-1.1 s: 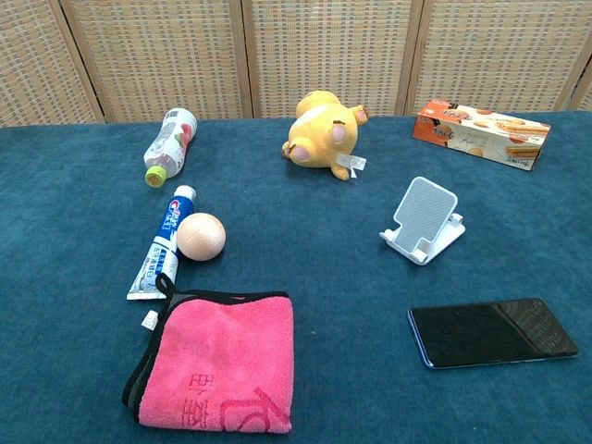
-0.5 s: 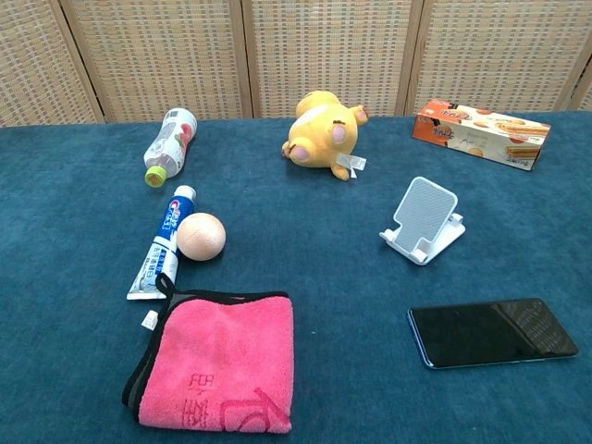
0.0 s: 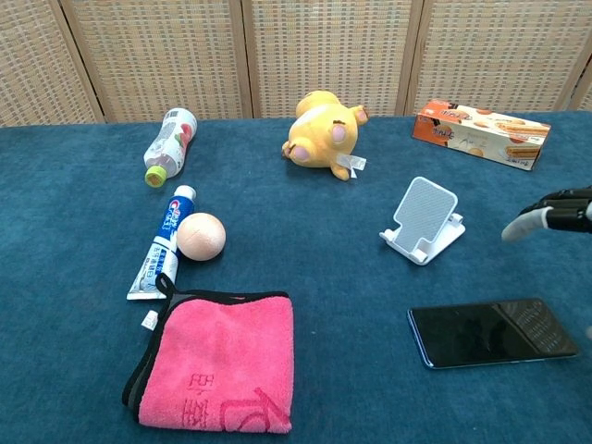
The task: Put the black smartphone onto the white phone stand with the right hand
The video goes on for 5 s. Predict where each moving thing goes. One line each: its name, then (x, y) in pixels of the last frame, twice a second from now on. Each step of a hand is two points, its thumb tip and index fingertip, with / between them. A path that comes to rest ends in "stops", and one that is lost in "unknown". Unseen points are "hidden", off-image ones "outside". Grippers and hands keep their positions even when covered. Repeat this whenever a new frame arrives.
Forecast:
black smartphone: (492, 333) (492, 333) (492, 333) (492, 333) (492, 334) (489, 333) (484, 330) (484, 241) (465, 162) (459, 144) (456, 155)
right robot hand: (587, 332)/(505, 236) (557, 364)/(480, 277) (539, 379)/(467, 293) (528, 381)/(459, 299) (516, 375)/(453, 299) (508, 371)/(448, 298) (503, 369)/(445, 299) (507, 279)/(447, 212) (495, 192)/(425, 138) (480, 173)/(414, 137) (467, 181)/(411, 158)

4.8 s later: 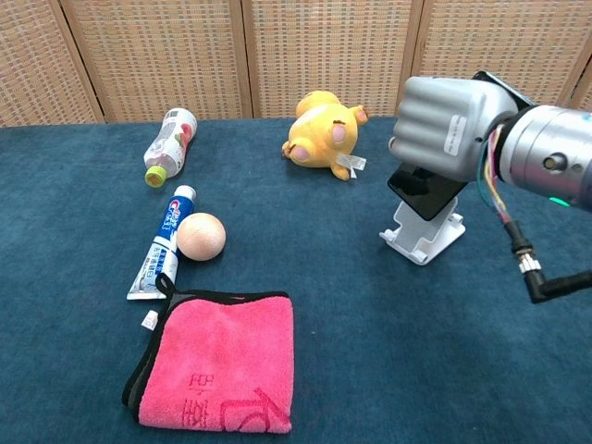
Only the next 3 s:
black smartphone: (460, 146) (450, 168) (439, 179) (435, 187) (431, 191) (432, 189) (434, 187)
right robot hand: (472, 174)/(413, 150) (461, 191)/(407, 170) (450, 205)/(399, 183) (445, 213)/(395, 191) (443, 218)/(390, 196) (455, 214)/(369, 194) (467, 210)/(358, 189)

